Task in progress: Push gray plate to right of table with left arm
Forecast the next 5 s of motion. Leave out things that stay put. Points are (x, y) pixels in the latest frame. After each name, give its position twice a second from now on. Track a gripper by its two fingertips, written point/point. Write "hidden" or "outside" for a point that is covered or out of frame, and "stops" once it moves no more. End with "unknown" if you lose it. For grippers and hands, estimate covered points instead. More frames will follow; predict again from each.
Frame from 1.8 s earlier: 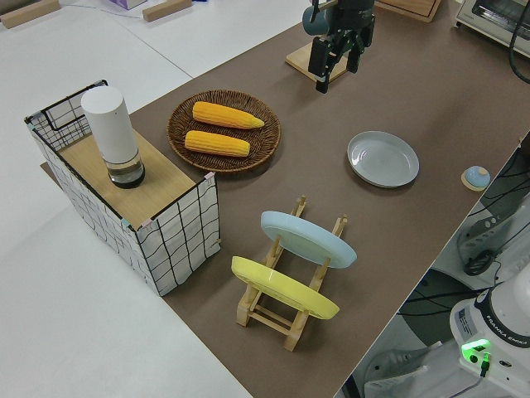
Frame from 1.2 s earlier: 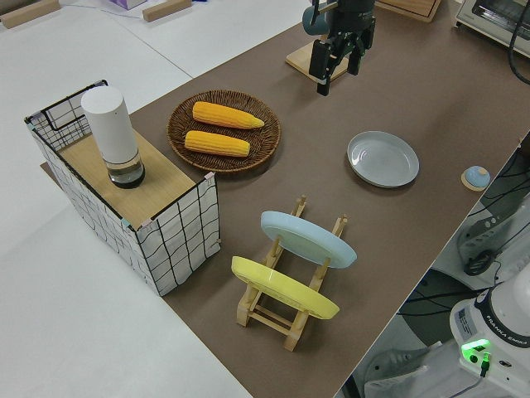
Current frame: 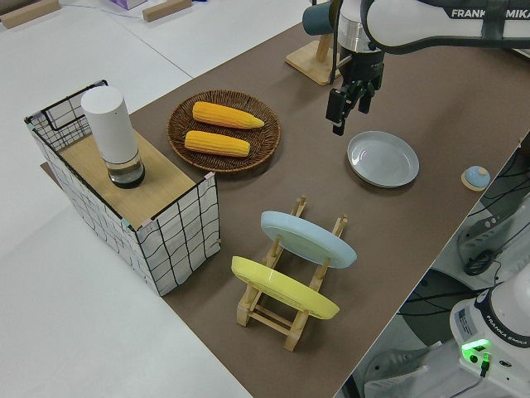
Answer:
gray plate: (383, 159) (383, 159) (383, 159) (383, 159) (383, 159) (383, 159) (383, 159) (386, 153) (391, 145) (396, 138) (406, 126)
black robot gripper: (338, 133)/(364, 112) (352, 156)/(373, 134) (362, 169)/(381, 146) (365, 177)/(383, 155) (363, 185)/(380, 163) (364, 184)/(375, 170) (366, 183)/(370, 176) (374, 176)/(376, 173) (384, 169)/(385, 166) (393, 162)/(395, 158) (405, 149)/(407, 146)

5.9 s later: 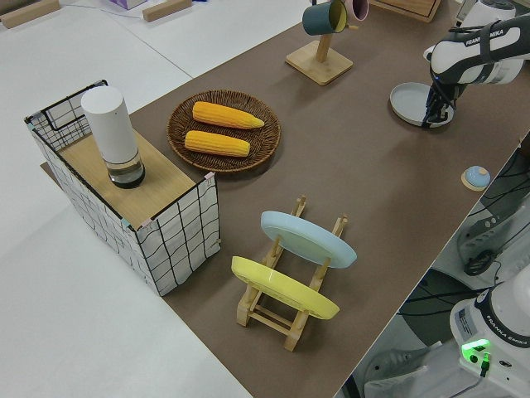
gray plate: (422, 104) (429, 97) (436, 90) (441, 87) (446, 84) (450, 81) stops
black robot gripper: (425, 127)/(426, 124) (434, 118)/(435, 116) (442, 111)/(443, 108) (447, 108)/(448, 105) (453, 105)/(452, 102) (457, 104)/(455, 98) (458, 108)/(450, 91) (425, 97)/(422, 82) (388, 92)/(392, 78) (352, 94)/(366, 78) (317, 96)/(339, 78)

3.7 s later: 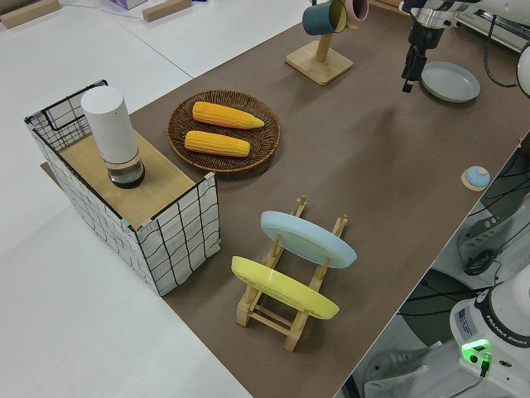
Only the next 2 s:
black robot gripper: (407, 91)/(407, 78) (371, 93)/(380, 78) (336, 95)/(353, 78) (317, 97)/(341, 78) (333, 101)/(358, 77)

